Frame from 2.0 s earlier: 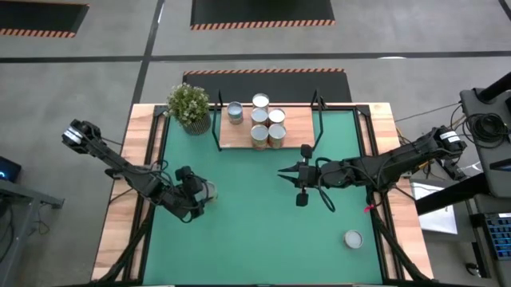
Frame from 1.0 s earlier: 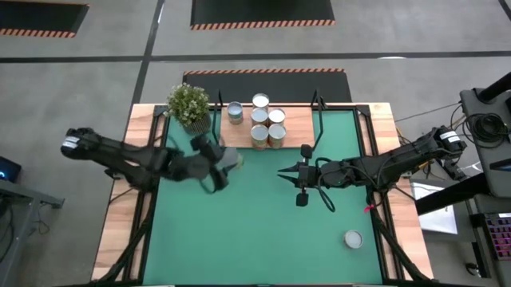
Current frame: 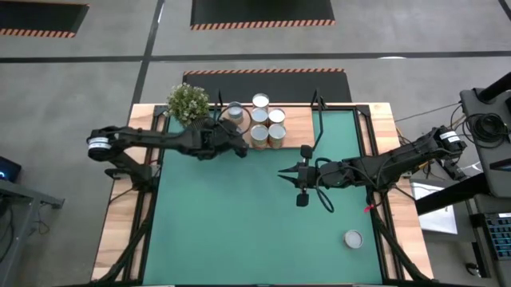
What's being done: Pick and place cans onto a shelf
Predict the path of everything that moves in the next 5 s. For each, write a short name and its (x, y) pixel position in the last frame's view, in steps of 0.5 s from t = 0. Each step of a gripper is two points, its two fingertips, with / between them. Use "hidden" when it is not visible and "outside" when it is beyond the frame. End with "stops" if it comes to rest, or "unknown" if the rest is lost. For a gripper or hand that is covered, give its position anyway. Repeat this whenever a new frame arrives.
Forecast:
robot's left gripper: (229, 127)/(241, 135) (228, 124)/(240, 131) (231, 124)/(243, 131) (230, 125)/(244, 132) (229, 123)/(242, 131) (230, 120)/(238, 132) (233, 131)/(233, 132) (233, 131)/(233, 131) (233, 131)/(233, 131) (232, 128)/(232, 128) (236, 131)/(236, 131)

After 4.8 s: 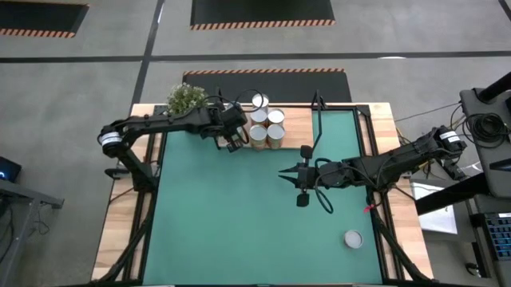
robot's left gripper: (233, 127)/(233, 127) (249, 156)/(249, 157) (243, 184)/(243, 184) (239, 181)/(239, 181) (240, 180)/(240, 180) (240, 180)/(240, 180) (240, 180)/(240, 180) (240, 180)/(240, 180) (240, 180)/(240, 180) (238, 178)/(238, 178) (227, 171)/(227, 171)
robot's right gripper: (279, 174)/(279, 172) (279, 174)/(280, 172) (304, 214)/(305, 212) (354, 243)/(354, 243) (352, 247)/(356, 244) (348, 248)/(363, 238) (345, 248)/(360, 238) (346, 244)/(357, 237) (341, 242)/(352, 236) (311, 230)/(320, 222) (284, 180)/(290, 167)

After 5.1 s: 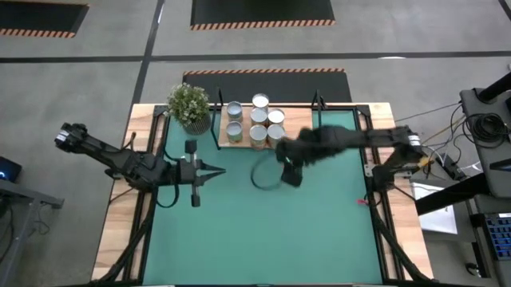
robot's left gripper: (226, 170)/(226, 170) (225, 170)/(225, 170) (225, 170)/(225, 170) (225, 170)/(225, 170) (225, 170)/(225, 170) (225, 170)/(225, 170) (231, 174)/(231, 174) (242, 165)/(242, 165) (258, 155)/(258, 155) (258, 148)/(258, 148) (257, 143)/(257, 143)
robot's right gripper: (287, 168)/(293, 155) (299, 142)/(302, 129) (296, 141)/(298, 129) (297, 144)/(298, 132) (295, 143)/(296, 129) (293, 141)/(295, 126) (291, 139)/(295, 123) (295, 136)/(297, 132) (279, 144)/(279, 144) (278, 150)/(278, 150) (278, 150)/(279, 150)

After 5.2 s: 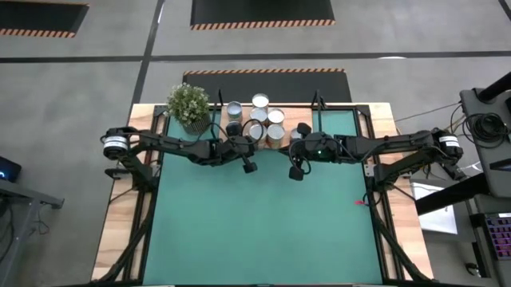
robot's left gripper: (257, 142)/(257, 142) (258, 141)/(258, 141) (258, 141)/(258, 141) (258, 141)/(258, 141) (244, 171)/(244, 171) (215, 198)/(215, 198) (199, 187)/(199, 187) (185, 173)/(185, 173) (184, 169)/(184, 169) (192, 177)/(192, 177) (194, 167)/(194, 167)
robot's right gripper: (278, 150)/(279, 150) (278, 150)/(279, 150) (278, 150)/(279, 150) (278, 153)/(278, 153) (276, 167)/(276, 167) (282, 178)/(282, 178) (296, 174)/(296, 174) (309, 170)/(309, 170) (318, 163)/(318, 163) (323, 160)/(323, 159) (324, 160)/(324, 160)

